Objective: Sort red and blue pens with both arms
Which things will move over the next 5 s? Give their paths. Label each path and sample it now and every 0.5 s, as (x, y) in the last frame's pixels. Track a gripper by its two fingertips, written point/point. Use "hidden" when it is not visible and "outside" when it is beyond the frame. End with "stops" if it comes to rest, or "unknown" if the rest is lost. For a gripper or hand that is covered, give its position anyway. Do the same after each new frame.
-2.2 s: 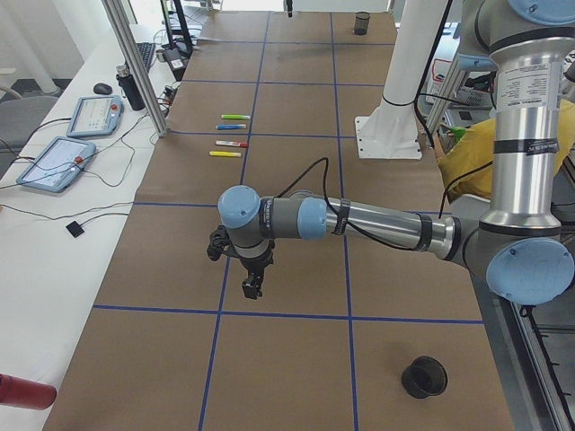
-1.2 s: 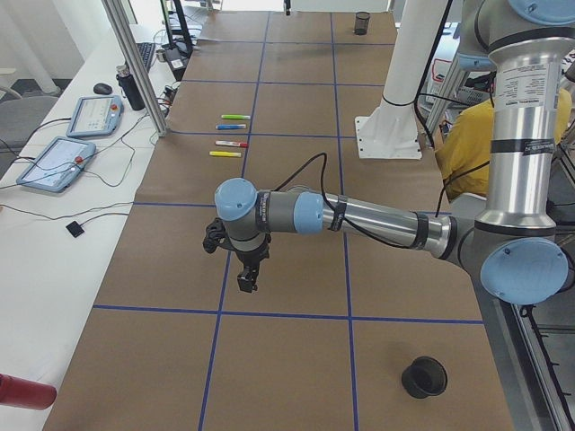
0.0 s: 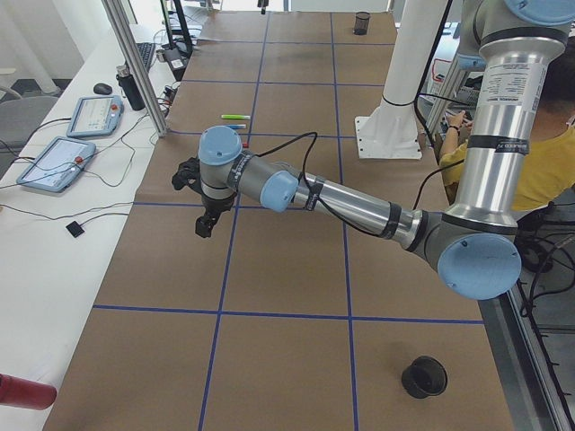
robot's left gripper: (208, 235)/(227, 211) (211, 215)/(229, 194) (223, 178)/(235, 157) (233, 145)/(238, 127) (235, 142)/(239, 127) (238, 146)/(242, 132) (239, 146)/(242, 138) (241, 147)/(243, 140) (244, 149)/(246, 142) stops
robot's right gripper: (267, 26)/(264, 20) (265, 36)/(262, 31) (264, 48)/(262, 42) stops

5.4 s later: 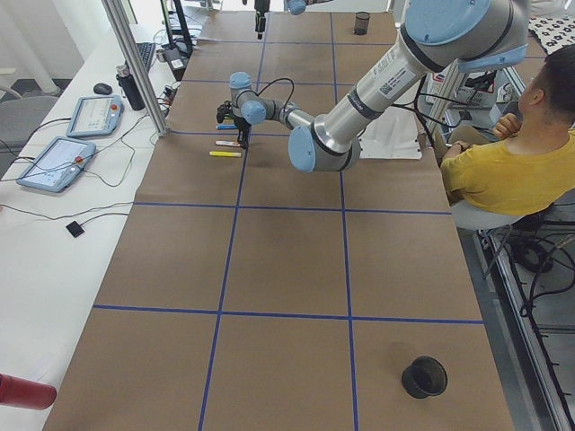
red and white marker: (232, 144) (230, 138) (232, 139) (234, 144) (237, 149) (237, 178) (250, 223) (281, 264) (329, 300) (393, 329) (408, 336)
robot's left gripper: (244, 149)/(246, 145) (244, 145)/(245, 143) (246, 132)/(247, 129) (254, 125)/(256, 123) (255, 145)/(258, 142) (245, 189)/(250, 186) (266, 239)/(270, 234) (315, 291)/(317, 285) (380, 332)/(378, 324) (419, 320)/(414, 313) (431, 308)/(425, 304)

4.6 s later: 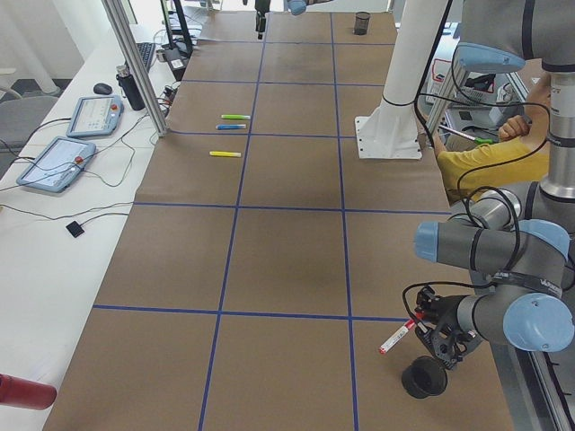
red and white marker: (401, 333) (410, 336) (419, 339) (424, 344) (428, 349) (430, 356) (428, 367) (426, 374) stops
robot's left gripper: (422, 317)/(417, 311) (431, 307)/(425, 303) (432, 306)/(425, 304) (435, 316)/(429, 315) (441, 319)/(435, 318) (442, 323)/(435, 322) (439, 340)/(432, 339) (437, 347)/(430, 346) (447, 350)/(422, 346) (447, 366)/(414, 357) (434, 403)/(399, 381)

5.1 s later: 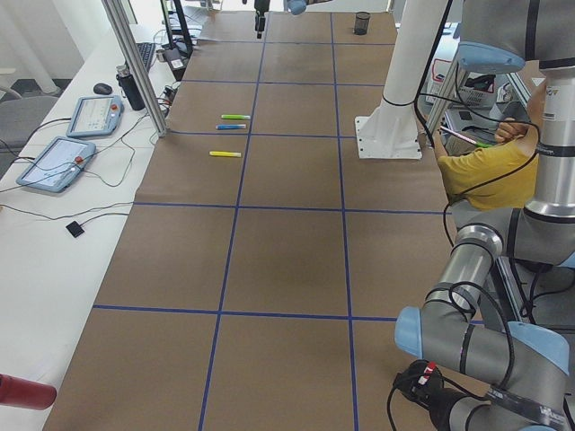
robot's left gripper: (427, 410)/(393, 384) (378, 415)/(353, 374) (325, 366)/(317, 326) (283, 311)/(289, 279) (271, 292)/(278, 262) stops
robot's right gripper: (263, 49)/(261, 43) (263, 49)/(262, 43) (263, 49)/(262, 43) (261, 54)/(260, 48) (258, 65)/(257, 60) (256, 82)/(253, 75) (247, 100)/(245, 91) (239, 112)/(239, 102) (245, 126)/(243, 114) (248, 134)/(248, 124) (249, 137)/(249, 129)

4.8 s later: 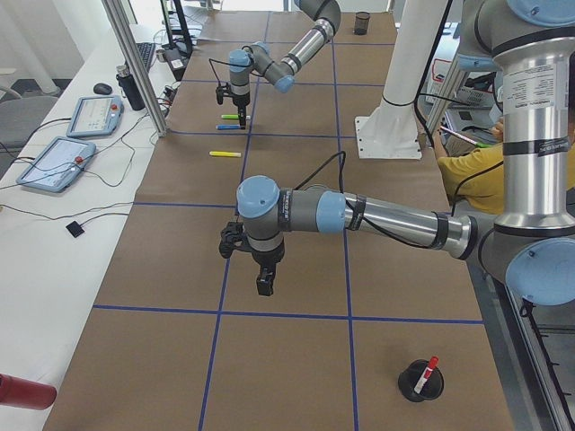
blue marker: (231, 127) (231, 127) (231, 127) (231, 127) (229, 126) (228, 120) (226, 105) (232, 75) (242, 47) (261, 26) (274, 13)
robot's left gripper: (269, 292)/(277, 262) (269, 292)/(276, 262) (269, 292)/(276, 262) (269, 292)/(276, 262) (269, 292)/(276, 262) (269, 292)/(276, 262) (271, 295)/(278, 265) (272, 299)/(279, 269) (274, 312)/(281, 281) (276, 315)/(282, 284) (276, 316)/(282, 285)
robot's right gripper: (249, 137)/(248, 127) (248, 137)/(248, 130) (247, 137)/(247, 132) (248, 137)/(248, 134) (248, 136)/(248, 134) (242, 131)/(243, 129) (246, 105)/(247, 103) (251, 75)/(252, 73) (262, 52)/(261, 51) (276, 35)/(276, 34) (293, 21)/(293, 19)

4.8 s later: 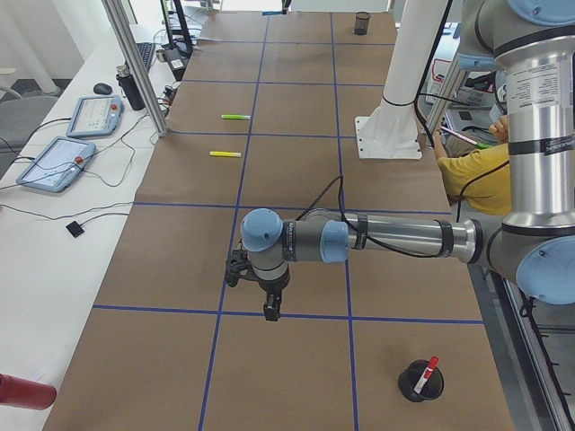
blue marker: (274, 13) hidden hidden hidden hidden hidden (361, 3) (367, 4) (369, 5) (369, 8) (367, 9)
robot's left gripper: (276, 316)/(282, 285) (276, 316)/(282, 285) (275, 314)/(281, 283) (275, 310)/(281, 279) (274, 307)/(281, 276) (272, 305)/(279, 274) (270, 304)/(278, 273) (270, 303)/(278, 272) (269, 298)/(278, 267) (269, 294)/(277, 264) (268, 292)/(277, 262)
robot's right gripper: (288, 26)/(287, 24) (309, 10)/(308, 8) outside outside (367, 2)/(369, 2) (368, 7)/(370, 7) (368, 10)/(370, 10) (376, 10)/(378, 11) (378, 13)/(380, 13) stops

